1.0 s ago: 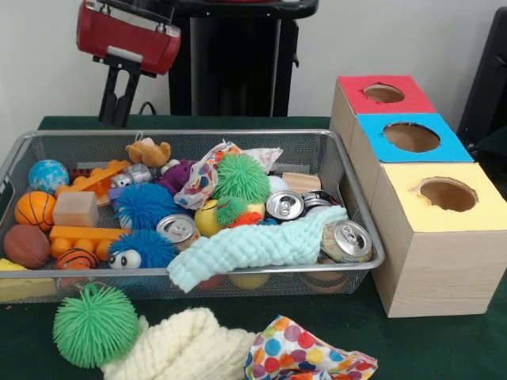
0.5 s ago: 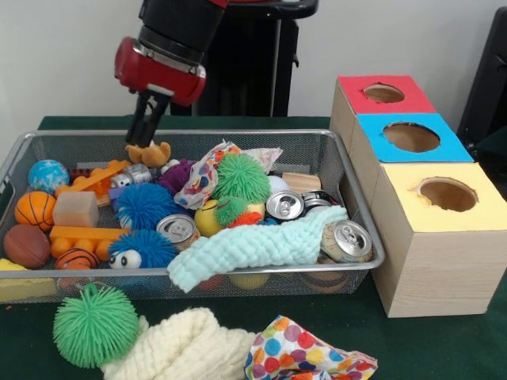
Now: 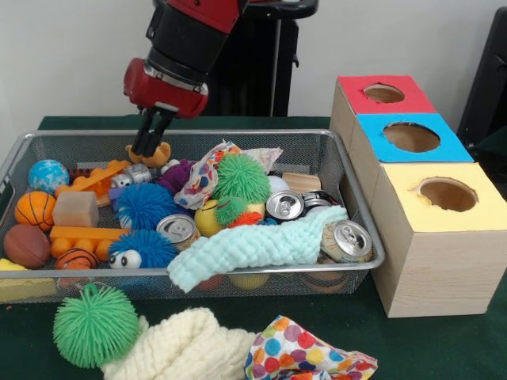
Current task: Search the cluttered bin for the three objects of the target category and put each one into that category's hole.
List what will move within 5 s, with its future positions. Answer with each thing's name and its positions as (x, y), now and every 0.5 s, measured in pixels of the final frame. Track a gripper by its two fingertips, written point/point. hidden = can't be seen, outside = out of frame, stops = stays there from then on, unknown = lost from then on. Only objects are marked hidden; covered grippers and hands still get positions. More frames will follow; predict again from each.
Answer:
gripper: (141, 155)/(141, 155) (109, 150)/(109, 150) (105, 148)/(105, 148) (142, 171)/(142, 171) (149, 178)/(149, 178) (136, 170)/(136, 170) (124, 162)/(124, 162) (51, 118)/(51, 118) (30, 98)/(30, 98) (41, 99)/(41, 99) (45, 98)/(45, 98)

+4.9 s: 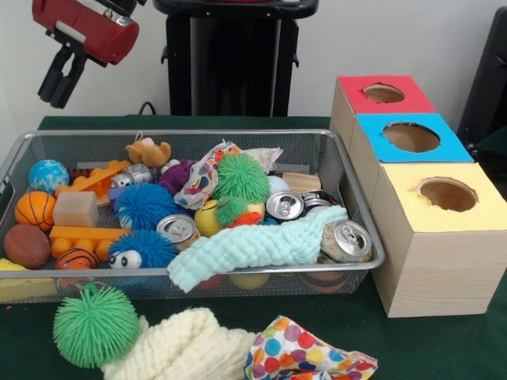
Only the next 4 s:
gripper: (43, 98)/(43, 98) (51, 101)/(51, 101) (29, 114)/(29, 114) (17, 134)/(17, 134) (33, 143)/(33, 143) (23, 134)/(23, 134) (16, 127)/(16, 127) (13, 124)/(13, 124) (12, 124)/(12, 124)

